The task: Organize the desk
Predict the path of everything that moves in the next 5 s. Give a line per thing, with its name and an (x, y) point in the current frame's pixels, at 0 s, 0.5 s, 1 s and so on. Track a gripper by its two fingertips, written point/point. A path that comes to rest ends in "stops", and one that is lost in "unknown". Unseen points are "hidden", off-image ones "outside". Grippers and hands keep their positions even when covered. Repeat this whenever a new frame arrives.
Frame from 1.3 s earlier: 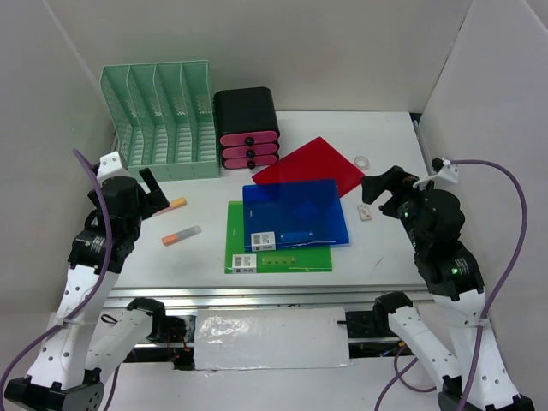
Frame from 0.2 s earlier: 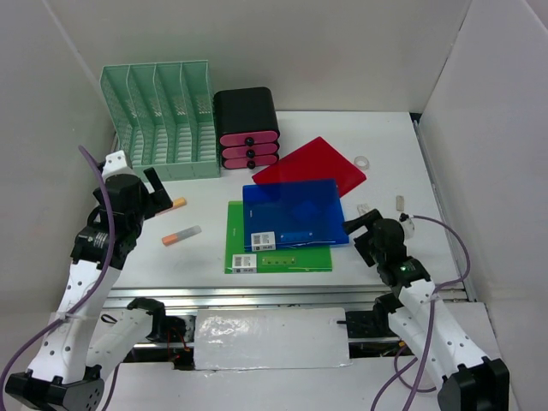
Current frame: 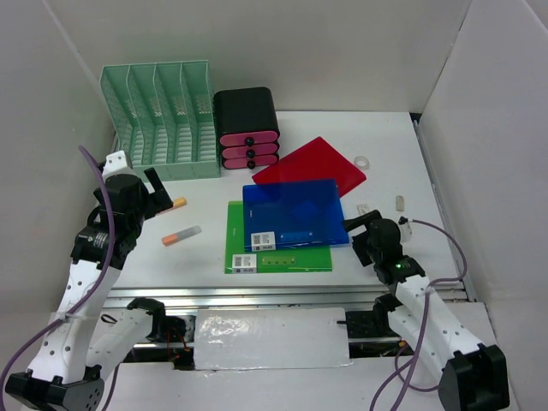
blue plastic folder: (295, 215) (293, 214) (292, 213) (290, 211) (288, 208) (293, 206) (297, 199) (295, 197) (288, 196) (282, 185) (267, 155)
robot's left gripper: (133, 203)/(164, 191) (135, 203)/(166, 191) (140, 203)/(170, 192) (142, 201)/(172, 191) (145, 200)/(175, 190) (180, 217)/(202, 205) (213, 242)/(229, 224) (235, 238)/(248, 216) (243, 235)/(253, 214) (238, 203)/(238, 203) (228, 164)/(228, 164)
robot's right gripper: (344, 223)/(355, 246) (341, 227)/(349, 247) (342, 232)/(345, 242) (343, 227)/(343, 227) (341, 215)/(341, 215) (349, 210)/(349, 210) (351, 203)/(351, 203) (347, 199)/(347, 199) (340, 198)/(340, 198) (340, 198)/(340, 198) (341, 199)/(340, 212)

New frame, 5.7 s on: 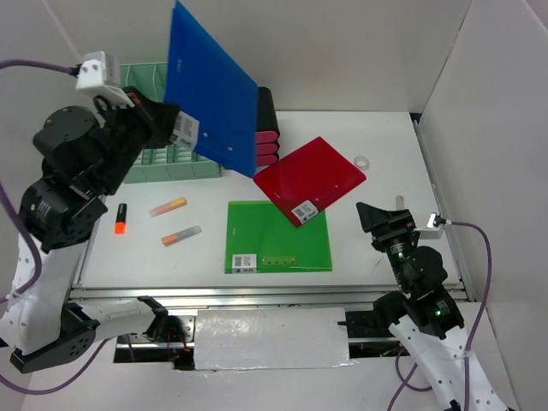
blue plastic folder: (207, 100) (116, 90) (144, 82) (169, 85) (179, 93) (181, 97) (185, 89) (189, 88) (193, 99) (196, 106) (196, 108)
robot's left gripper: (177, 104)/(177, 104) (113, 109)/(113, 109) (142, 80)/(142, 80) (152, 85)/(152, 85) (157, 92)/(157, 92) (164, 91)/(164, 91) (171, 85)/(171, 85) (176, 86)/(176, 86) (183, 94)/(185, 94) (166, 86)/(196, 85) (138, 106)/(170, 96)
robot's right gripper: (359, 202)/(369, 217) (357, 201)/(372, 214) (348, 205)/(365, 215) (345, 205)/(363, 214) (342, 203)/(361, 213) (339, 201)/(358, 212) (338, 201)/(357, 211) (337, 201)/(356, 211) (337, 200)/(355, 210) (336, 201)/(354, 211) (329, 202)/(350, 215)

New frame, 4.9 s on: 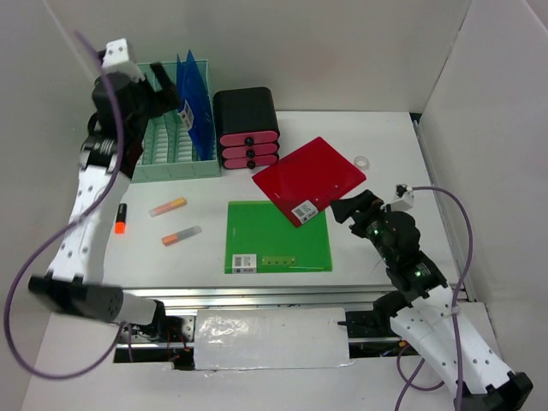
robot's left gripper: (142, 94)/(175, 86) (169, 188)/(195, 181) (177, 206)/(202, 202) (178, 207)/(203, 204) (179, 207)/(204, 204) (179, 207)/(204, 204) (180, 207)/(205, 204) (182, 208)/(207, 205) stops
robot's right gripper: (332, 201)/(351, 212) (319, 222)/(339, 236) (319, 213)/(335, 230) (317, 200)/(326, 213) (319, 203)/(324, 210) (321, 206)/(324, 209) (320, 209)/(321, 210) (316, 202)/(322, 211) (317, 198)/(323, 210) (315, 198)/(320, 209) (314, 196)/(317, 204)

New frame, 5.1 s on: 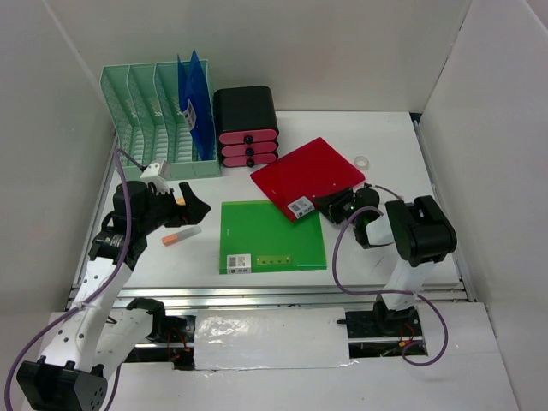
red plastic folder: (307, 178) (307, 176) (321, 163) (308, 160) (306, 147) (305, 145) (306, 143) (308, 134) (307, 122) (267, 114) (233, 81)
robot's left gripper: (185, 207)/(209, 206) (185, 207)/(209, 206) (186, 207)/(210, 205) (229, 203)/(241, 193) (260, 208)/(271, 197) (269, 202)/(279, 190) (275, 199)/(283, 189) (274, 191)/(277, 188) (274, 177)/(274, 177) (255, 165)/(255, 165) (197, 157)/(197, 157)
robot's right gripper: (314, 198)/(317, 204) (315, 199)/(315, 199) (329, 189)/(329, 189) (313, 186)/(313, 186) (310, 181)/(310, 181) (308, 181)/(308, 181) (303, 182)/(303, 182) (304, 177)/(304, 177) (303, 169)/(303, 169) (304, 181)/(306, 193) (338, 194)/(341, 206)

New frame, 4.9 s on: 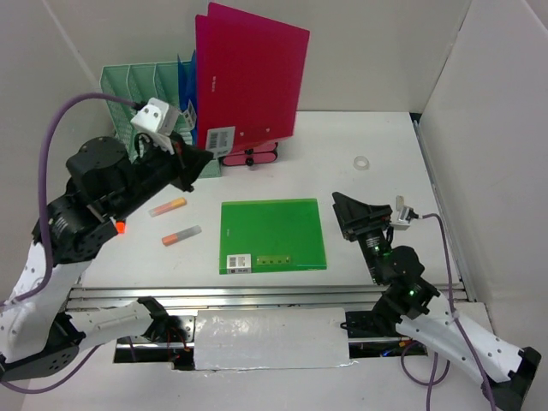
red plastic folder: (249, 81) (184, 80) (107, 89) (140, 104) (195, 137) (237, 163) (252, 163) (265, 159) (280, 158) (286, 147) (303, 122)
robot's left gripper: (211, 151)/(211, 151) (152, 153)/(152, 153) (101, 165)/(101, 165) (134, 168)/(134, 168) (157, 208)/(157, 208) (196, 228)/(196, 228) (206, 227)/(206, 227) (212, 224)/(212, 224) (220, 222)/(220, 222) (202, 178)/(223, 204) (194, 169)/(217, 184)
robot's right gripper: (334, 192)/(335, 204) (344, 197)/(353, 210) (345, 202)/(355, 211) (310, 214)/(329, 208) (249, 207)/(266, 188) (286, 160)/(298, 145) (303, 173)/(315, 156) (316, 180)/(319, 164) (319, 184)/(314, 178) (323, 180)/(323, 180) (340, 171)/(340, 171)

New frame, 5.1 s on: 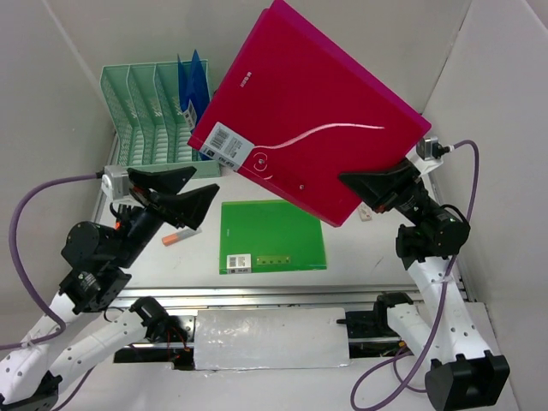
red plastic folder: (307, 118) (305, 119) (302, 128) (247, 102) (208, 96) (184, 109) (166, 114) (162, 102) (163, 94) (167, 98) (167, 98)
robot's left gripper: (197, 167)/(219, 183) (213, 155)/(224, 180) (226, 145)/(231, 162) (222, 143)/(222, 143) (155, 129)/(155, 129) (121, 124)/(121, 124) (154, 106)/(154, 106) (143, 94)/(143, 94) (148, 91)/(148, 91) (152, 89)/(152, 89) (153, 93)/(153, 93)
robot's right gripper: (341, 171)/(341, 171) (343, 173)/(343, 173) (339, 181)/(339, 181) (344, 178)/(336, 164) (361, 167)/(381, 176) (357, 178)/(378, 184) (353, 180)/(374, 184) (350, 178)/(370, 183) (349, 175)/(369, 181) (349, 173)/(368, 179) (348, 170)/(367, 176)

